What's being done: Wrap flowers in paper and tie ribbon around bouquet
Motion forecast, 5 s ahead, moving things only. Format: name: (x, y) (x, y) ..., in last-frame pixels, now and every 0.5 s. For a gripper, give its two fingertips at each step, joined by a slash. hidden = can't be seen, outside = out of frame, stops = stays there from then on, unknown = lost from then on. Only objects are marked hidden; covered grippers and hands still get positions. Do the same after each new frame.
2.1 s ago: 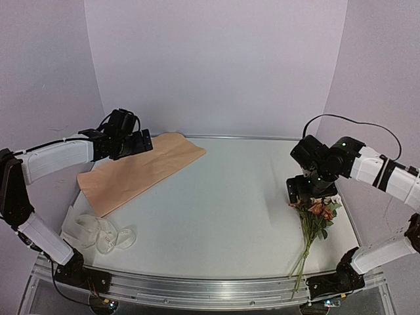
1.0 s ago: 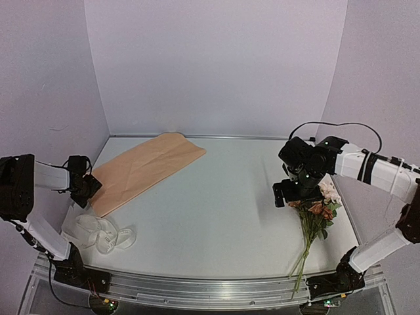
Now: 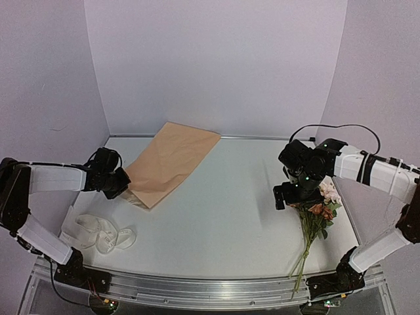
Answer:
peach and beige wrapping paper: (169, 160) (173, 171) (177, 182) (177, 182) (177, 182) (175, 186) (173, 190) (175, 195) (177, 200) (179, 202) (186, 206)
left gripper: (127, 186)/(125, 189) (128, 191)/(116, 202) (129, 196)/(108, 216) (130, 202)/(115, 218) (128, 200)/(126, 203) (164, 195)/(162, 198) (200, 190)/(199, 194) (204, 197)/(203, 200) (208, 203)/(206, 207) (210, 205)/(208, 208) (185, 185)/(179, 190)
right gripper: (280, 209)/(303, 207) (275, 212)/(299, 210) (270, 215)/(295, 213) (268, 216)/(294, 214) (267, 216)/(293, 214) (260, 206)/(286, 208) (252, 196)/(279, 201) (236, 194)/(257, 197) (219, 191)/(235, 193) (203, 188)/(214, 191) (209, 190)/(214, 189)

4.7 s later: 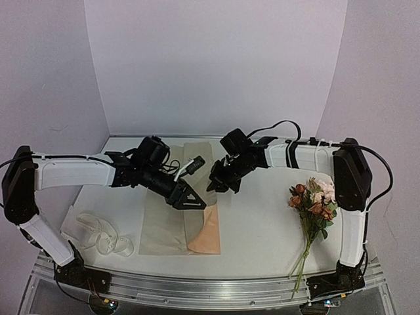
peach and beige wrapping paper: (181, 203) (189, 208) (197, 209) (207, 210) (214, 209) (221, 201) (222, 191) (211, 190) (208, 195) stops
left gripper: (206, 205)/(204, 209) (171, 171)/(163, 178) (166, 176)/(158, 184) (161, 181)/(153, 188) (155, 170)/(146, 178) (153, 169)/(141, 179) (153, 179)/(137, 191) (159, 174)/(141, 186) (154, 184)/(137, 197) (141, 202)/(127, 218) (141, 203)/(130, 217)
right gripper: (207, 190)/(216, 192) (210, 189)/(213, 188) (228, 190)/(231, 190) (252, 192)/(256, 192) (276, 196)/(280, 196) (280, 198)/(284, 198) (278, 202)/(282, 202) (264, 217)/(268, 217) (250, 220)/(274, 220) (220, 207)/(233, 204) (220, 206)/(231, 204)

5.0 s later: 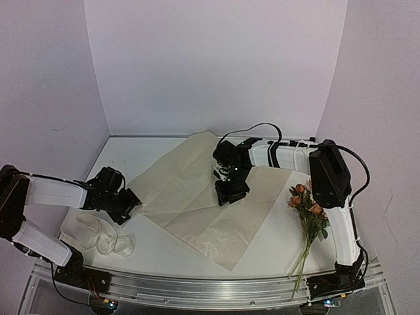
flower bouquet: (314, 215) (314, 215) (314, 215) (314, 215) (314, 215) (314, 215) (312, 214) (310, 213) (308, 203) (280, 165) (262, 152)
left gripper: (141, 203)/(130, 217) (140, 201)/(131, 211) (135, 197)/(131, 204) (129, 191)/(130, 196) (127, 180)/(124, 189) (127, 171)/(111, 186) (134, 166)/(118, 180) (142, 162)/(125, 175) (146, 160)/(129, 173) (150, 162)/(134, 174) (189, 172)/(173, 181)
right gripper: (220, 205)/(230, 203) (226, 211)/(236, 211) (228, 215)/(239, 216) (227, 208)/(243, 210) (245, 198)/(268, 201) (287, 219)/(308, 219) (292, 227)/(307, 228) (298, 236)/(305, 238) (308, 231)/(312, 233) (287, 195)/(291, 196) (269, 181)/(273, 182)

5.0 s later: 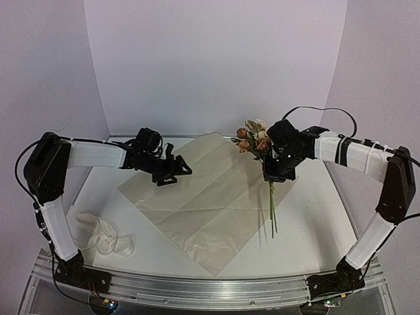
flower bouquet: (261, 152) (263, 150) (266, 148) (264, 146) (244, 144) (216, 143) (208, 150) (210, 153) stops
left gripper: (192, 173)/(177, 182) (208, 189)/(196, 196) (224, 205)/(216, 210) (230, 210)/(223, 213) (207, 195)/(197, 198) (176, 187)/(167, 192) (171, 193)/(162, 198) (171, 196)/(162, 200) stops
right gripper: (268, 180)/(272, 181) (269, 179)/(274, 180) (270, 177)/(275, 178) (267, 174)/(271, 176) (245, 169)/(249, 171) (215, 166)/(220, 168) (210, 172)/(214, 174) (214, 177)/(219, 178) (215, 176)/(220, 176) (207, 175)/(223, 175) (213, 178)/(231, 180)

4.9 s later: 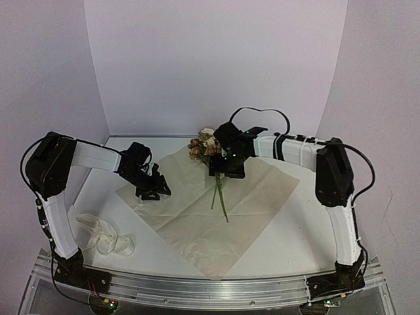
left gripper: (171, 194)/(159, 199) (171, 206)/(162, 213) (171, 218)/(164, 226) (169, 225)/(164, 232) (163, 217)/(161, 220) (160, 209)/(158, 212) (155, 210)/(150, 216) (150, 211)/(141, 221) (153, 212)/(142, 223) (176, 211)/(170, 218) (200, 209)/(197, 213)
right gripper: (211, 175)/(229, 177) (226, 198)/(241, 201) (241, 220)/(252, 224) (250, 240)/(261, 246) (241, 250)/(261, 261) (231, 245)/(235, 281) (227, 248)/(232, 279) (224, 251)/(229, 277) (221, 252)/(226, 274) (218, 251)/(223, 266) (215, 250)/(220, 258)

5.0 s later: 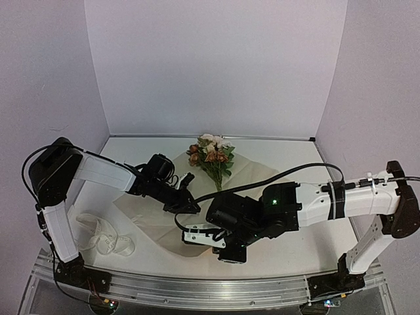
peach and beige wrapping paper: (207, 203) (207, 201) (206, 199) (206, 196) (205, 193) stops
left gripper: (200, 209)/(197, 213) (190, 213)/(186, 217) (179, 214)/(175, 218) (169, 184)/(161, 187) (179, 190)/(172, 193) (184, 204)/(178, 207) (185, 208)/(180, 211) (188, 209)/(183, 211) (212, 208)/(208, 210) (228, 212)/(225, 214) (230, 216)/(227, 218)
right gripper: (215, 250)/(220, 258) (208, 228)/(213, 234) (201, 207)/(206, 210) (199, 185)/(203, 189) (200, 176)/(204, 180) (199, 175)/(204, 179) (198, 175)/(208, 185) (228, 178)/(238, 186) (249, 201)/(264, 205) (258, 220)/(276, 224) (264, 223)/(277, 231)

